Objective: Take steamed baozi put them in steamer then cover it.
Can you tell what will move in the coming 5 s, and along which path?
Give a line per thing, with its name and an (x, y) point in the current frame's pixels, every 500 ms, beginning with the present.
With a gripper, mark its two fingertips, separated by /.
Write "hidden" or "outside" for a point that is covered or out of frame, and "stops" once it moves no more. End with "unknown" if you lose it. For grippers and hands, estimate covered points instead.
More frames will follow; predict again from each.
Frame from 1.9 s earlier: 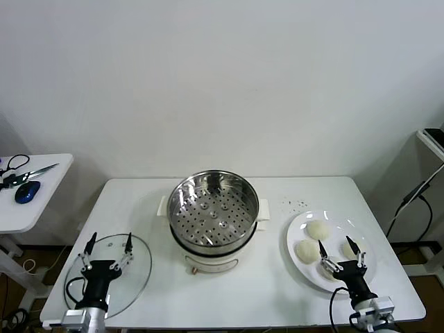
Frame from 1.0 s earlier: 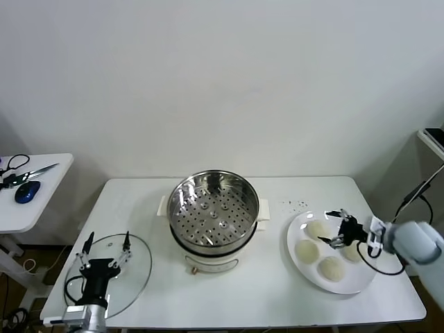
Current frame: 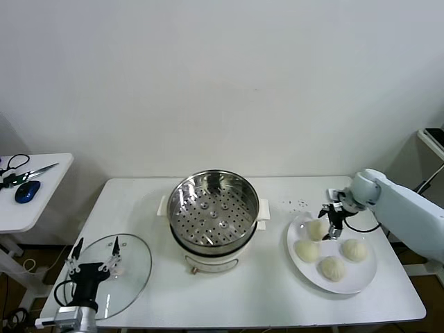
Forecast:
white baozi: (318, 230) (316, 227) (315, 225) (294, 189) (262, 167) (219, 177) (216, 186) (214, 196) stops
robot's left gripper: (82, 240)/(116, 239) (79, 241)/(113, 239) (77, 243)/(111, 241) (75, 244)/(110, 241) (80, 245)/(114, 243) (78, 246)/(113, 244) (79, 248)/(113, 247) (79, 249)/(113, 247) (82, 247)/(117, 245) (87, 247)/(122, 246) (85, 250)/(120, 249)
robot's right gripper: (315, 219)/(319, 241) (314, 222)/(319, 241) (313, 216)/(318, 235) (291, 171)/(303, 188) (235, 160)/(255, 169) (206, 182)/(227, 185) (203, 198)/(224, 200) (203, 192)/(228, 194) (233, 166)/(256, 179) (290, 196)/(302, 220) (310, 229)/(319, 253)

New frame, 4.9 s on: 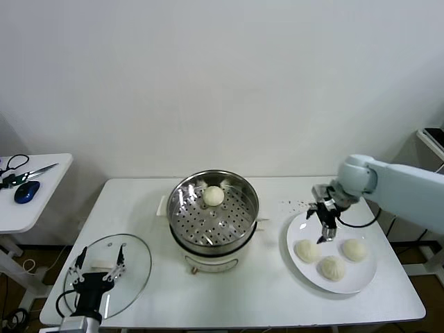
white baozi: (307, 250) (307, 250) (307, 250) (308, 246) (302, 211) (267, 172) (214, 175) (197, 203) (195, 215) stops
robot's left gripper: (86, 249)/(121, 248) (85, 253)/(120, 252) (85, 254)/(120, 253) (84, 255)/(119, 254) (93, 251)/(127, 251) (104, 249)/(137, 250) stops
robot's right gripper: (308, 225)/(317, 249) (308, 240)/(315, 264) (303, 242)/(309, 264) (304, 240)/(310, 260) (302, 198)/(307, 217) (257, 156)/(261, 176) (207, 172)/(210, 192) (193, 199)/(196, 219) (194, 208)/(197, 229) (200, 198)/(204, 222) (250, 186)/(258, 211)

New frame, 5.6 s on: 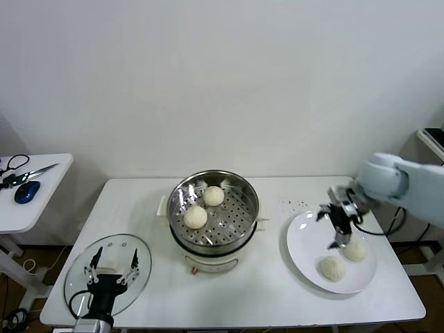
white baozi: (332, 268) (332, 268) (332, 268) (330, 254) (328, 240) (304, 197) (253, 178) (226, 207) (218, 230) stops
robot's right gripper: (319, 227)/(330, 255) (334, 252)/(345, 280) (327, 256)/(337, 282) (326, 258)/(335, 281) (324, 245)/(334, 266) (294, 184)/(312, 199) (235, 175)/(257, 183) (210, 215)/(233, 216) (207, 236)/(230, 235) (204, 232)/(232, 230) (223, 186)/(247, 199)

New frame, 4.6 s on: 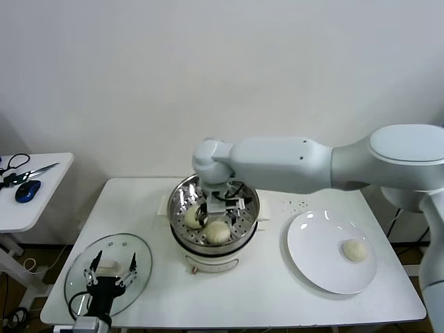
white baozi: (354, 250) (354, 250) (354, 250) (354, 250) (355, 250) (354, 248) (350, 244) (322, 206) (272, 179) (252, 186) (241, 201)
robot's left gripper: (101, 254)/(134, 255) (102, 251)/(135, 254) (102, 252)/(135, 254) (101, 255)/(134, 258) (101, 257)/(134, 260) (103, 258)/(136, 261) (103, 258)/(136, 261) (109, 255)/(142, 259) (117, 254)/(150, 258) stops
robot's right gripper: (204, 227)/(233, 226) (233, 179)/(255, 197) (306, 196)/(316, 221) (342, 228)/(350, 254) (351, 239)/(359, 263) (350, 239)/(358, 263) (347, 239)/(353, 258) (321, 200)/(325, 219) (270, 169)/(274, 188) (234, 184)/(239, 203) (232, 201)/(237, 219)

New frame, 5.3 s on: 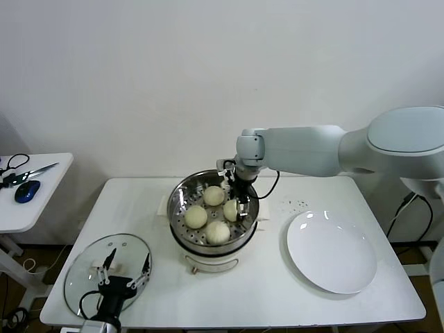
round glass lid: (108, 275) (108, 275) (108, 275) (108, 275) (108, 275) (108, 275) (108, 275) (108, 275) (108, 275) (107, 274) (96, 267)
robot's left gripper: (116, 251)/(148, 256) (114, 252)/(147, 256) (112, 251)/(145, 255) (108, 245)/(141, 249) (103, 233)/(132, 245) (109, 243)/(118, 263) (100, 252)/(105, 272) (98, 247)/(104, 265) (101, 243)/(107, 257) (106, 249)/(108, 253) (97, 242)/(98, 243)
robot's right gripper: (231, 200)/(237, 222) (231, 188)/(237, 211) (244, 169)/(246, 194) (263, 153)/(252, 176) (298, 157)/(279, 173) (324, 179)/(302, 188) (328, 191)/(306, 198) (329, 195)/(307, 203) stops

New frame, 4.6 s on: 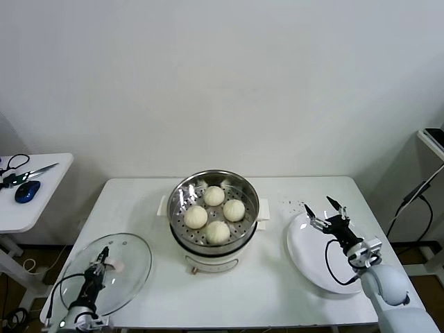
round glass lid: (106, 274) (93, 261) (93, 229) (141, 204) (185, 200) (209, 203) (212, 207) stops
robot's left gripper: (106, 249)/(107, 251) (92, 239)/(93, 240) (84, 202)/(85, 204) (133, 174)/(134, 176) (182, 171)/(182, 173) (207, 174)/(207, 176) (212, 178)/(212, 180) (211, 181)/(211, 183) (212, 181)/(212, 183) (213, 183)/(213, 185) (211, 179)/(212, 190)
robot's right gripper: (328, 198)/(305, 205) (328, 196)/(305, 204) (325, 194)/(303, 202) (325, 195)/(303, 203) (332, 199)/(309, 206) (340, 202)/(318, 209) stops

